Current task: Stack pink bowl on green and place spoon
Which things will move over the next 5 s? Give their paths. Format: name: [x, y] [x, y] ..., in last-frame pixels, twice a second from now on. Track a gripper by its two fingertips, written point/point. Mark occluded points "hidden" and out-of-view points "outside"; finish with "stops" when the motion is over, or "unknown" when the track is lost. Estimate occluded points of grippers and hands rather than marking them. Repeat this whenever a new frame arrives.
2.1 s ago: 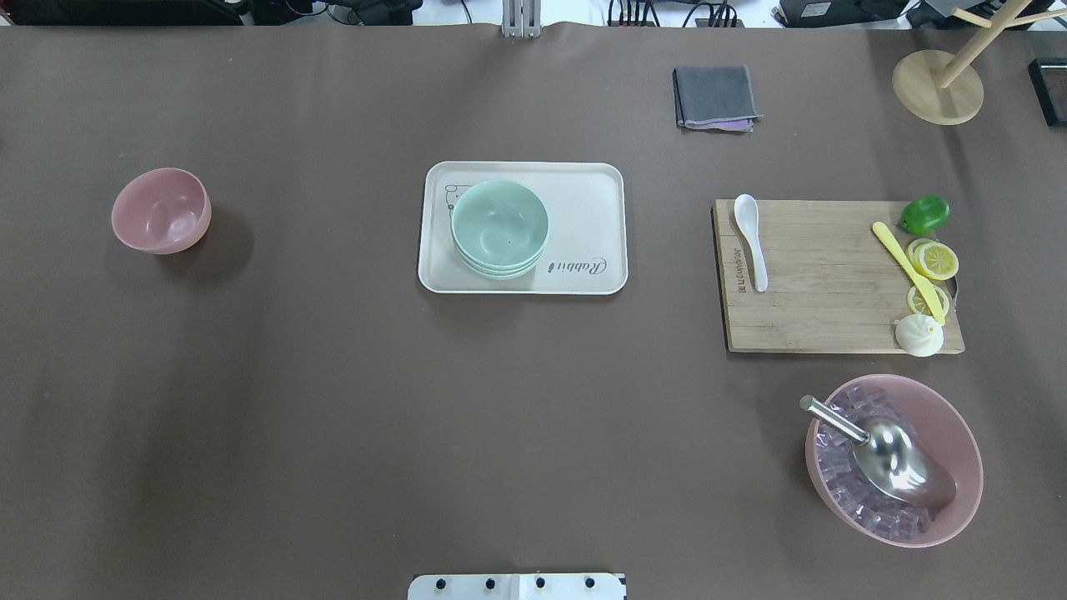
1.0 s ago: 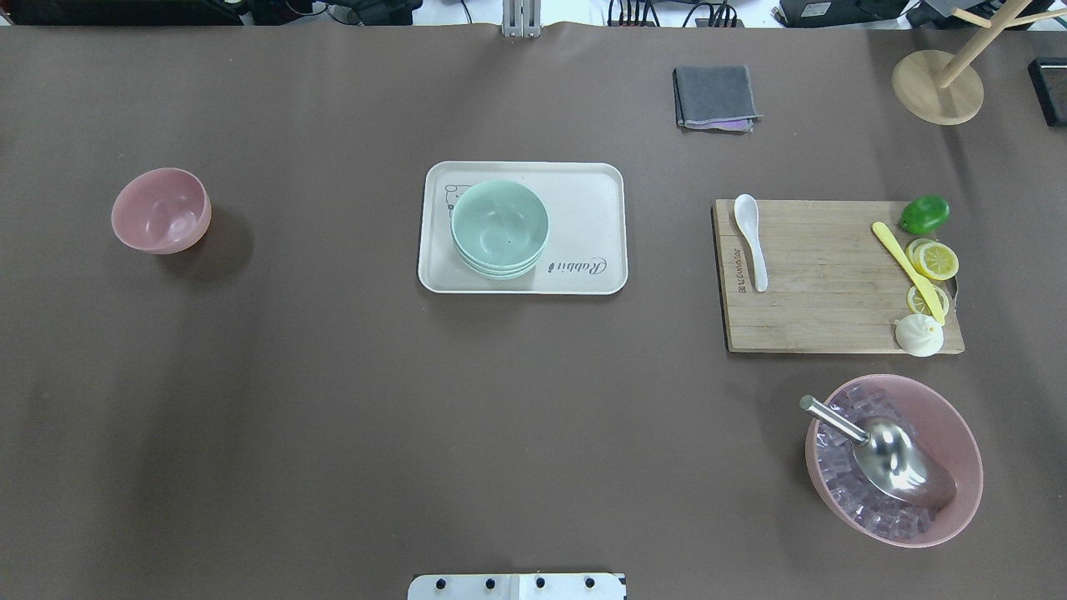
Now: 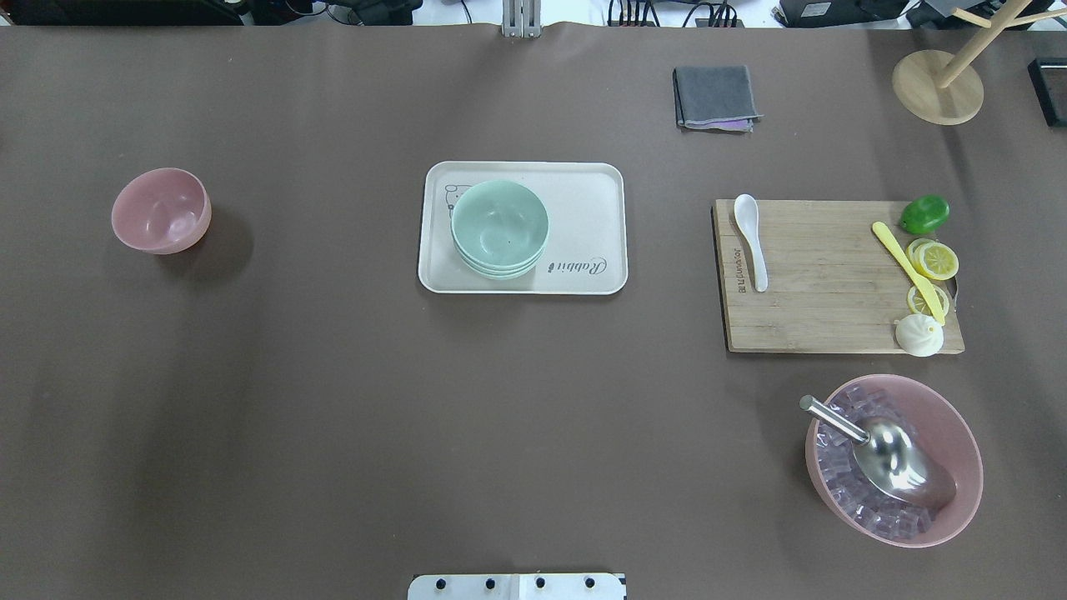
small pink bowl: [162, 210] [162, 210] [162, 210] [162, 210] [162, 210] [162, 210] [162, 210] [162, 210] [164, 216] [167, 198] [169, 152]
robot's left gripper: outside outside outside outside outside outside [9, 171]/[64, 170] [86, 209]/[137, 210] [119, 222]/[138, 222] [130, 219]/[132, 219] [133, 165]/[135, 165]
robot's right gripper: outside outside outside outside outside outside outside outside outside outside [1026, 199]/outside

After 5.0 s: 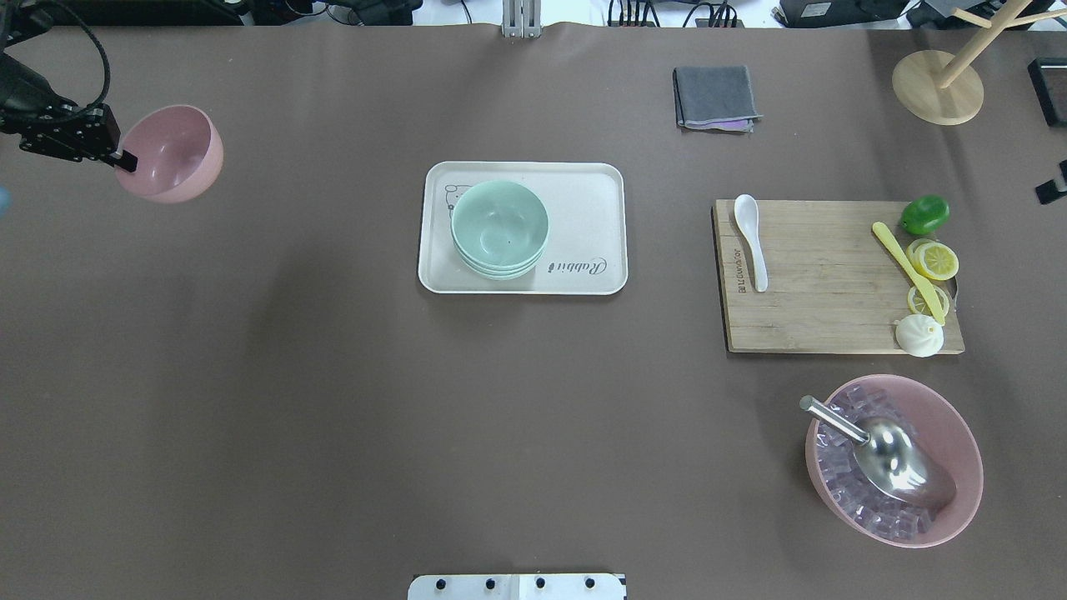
small pink bowl: [168, 153] [181, 133] [191, 120] [287, 112] [366, 130] [389, 136] [396, 137] [411, 140] [431, 143] [464, 147] [495, 152]
white ceramic spoon: [752, 237] [752, 237] [752, 237] [752, 237] [752, 237] [752, 237] [752, 237] [754, 237] [766, 223] [798, 182] [831, 143]
robot's left gripper: [132, 168]/[134, 168] [142, 149]/[144, 148] [153, 137]/[156, 137] [248, 137]/[250, 136] [329, 156]/[331, 155] [346, 161]/[349, 160] [351, 161]/[353, 160] [373, 167]/[375, 165] [376, 167]/[379, 166] [390, 161]/[392, 160] [448, 177]/[451, 175]
robot's right gripper: [1040, 199]/outside [818, 220]/[879, 217] [752, 245]/[811, 242] [740, 262]/[797, 257] [735, 269]/[786, 264] [730, 261]/[775, 256] [734, 259]/[772, 254] [738, 258]/[772, 254] [752, 247]/[761, 246] [765, 206]/[775, 206] [824, 161]/[834, 162]

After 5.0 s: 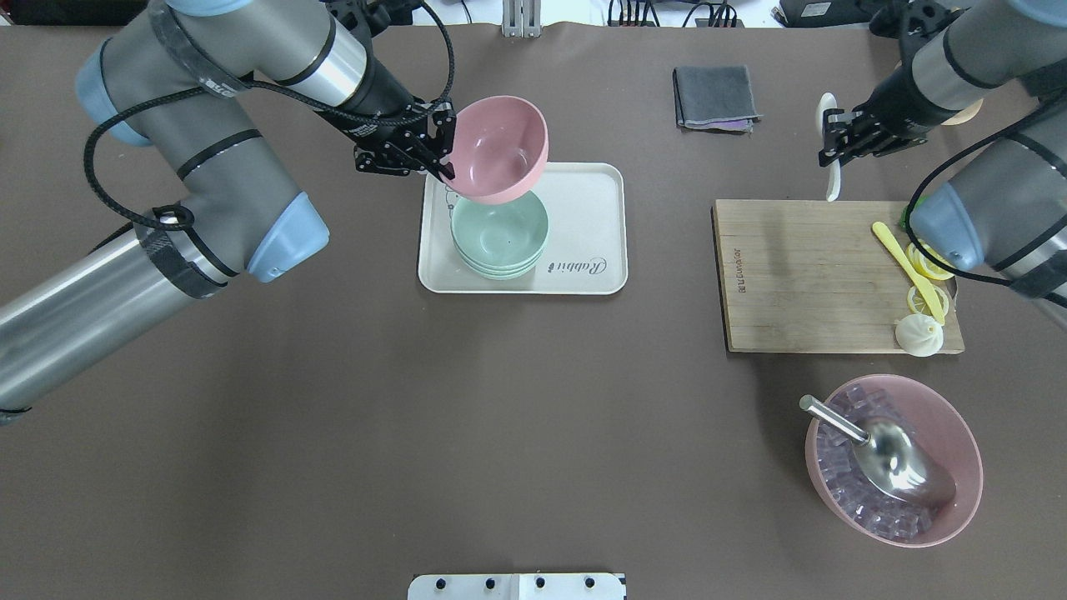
small pink bowl: [495, 150] [490, 174] [485, 197] [489, 198] [494, 200] [496, 207] [499, 215] stops
white ceramic spoon: [829, 143] [857, 141] [885, 138] [884, 140] [884, 142] [882, 141] [881, 140] [856, 133] [719, 125] [585, 166] [559, 193]
robot's left gripper: [444, 175]/[447, 174] [473, 195]/[476, 194] [440, 214]/[442, 213] [443, 214]/[446, 214] [450, 215]/[452, 214] [457, 220]/[459, 220] [454, 222]/[461, 220] [435, 215]/[480, 205] [370, 152]/[424, 133] [291, 135]/[343, 118] [286, 138]/[339, 121]
robot's right gripper: [819, 163]/[829, 164] [870, 153]/[880, 154] [877, 156]/[887, 157] [876, 159]/[886, 159] [875, 160]/[886, 161] [876, 160]/[886, 161] [874, 159]/[885, 160] [858, 147]/[868, 148] [700, 137]/[711, 138] [543, 206]/[554, 208] [514, 240]/[525, 241]

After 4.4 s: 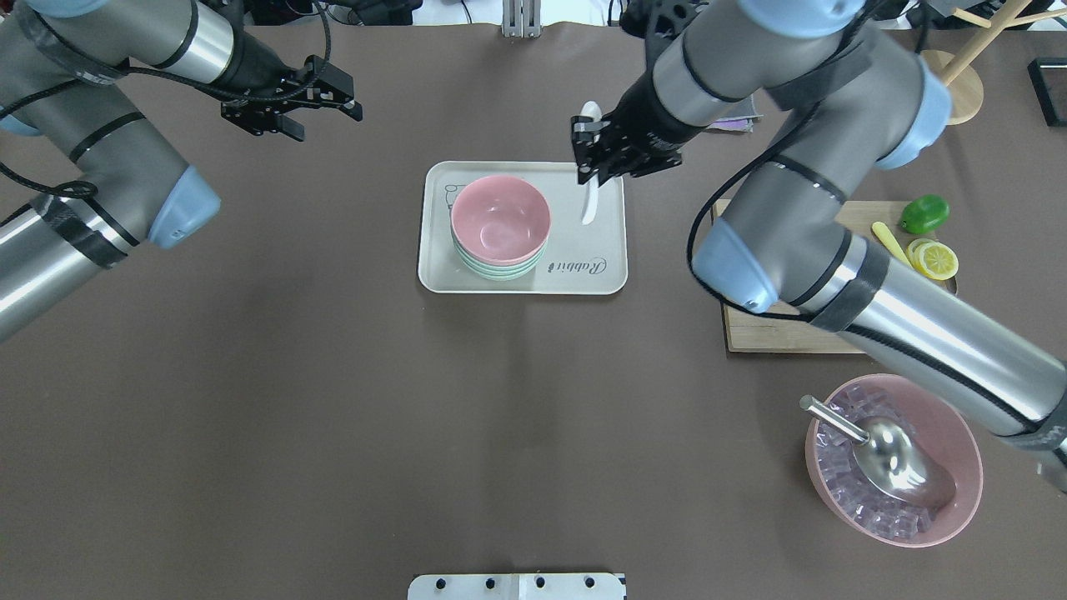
white ceramic spoon: [590, 160] [565, 187] [539, 214] [513, 242] stops
robot's left gripper: [298, 135]/[350, 117] [286, 138]/[339, 120] [286, 139]/[338, 122] [287, 136]/[339, 118] [284, 127]/[336, 109] [254, 95]/[306, 75] [143, 70]/[196, 46] outside outside outside outside
robot's right gripper: [562, 192]/[573, 194] [519, 238]/[530, 240] [503, 241]/[515, 242] [496, 222]/[550, 228] [580, 161]/[643, 167] [761, 104]/[820, 104] [915, 108]/[974, 105] [1013, 150]/outside outside outside outside

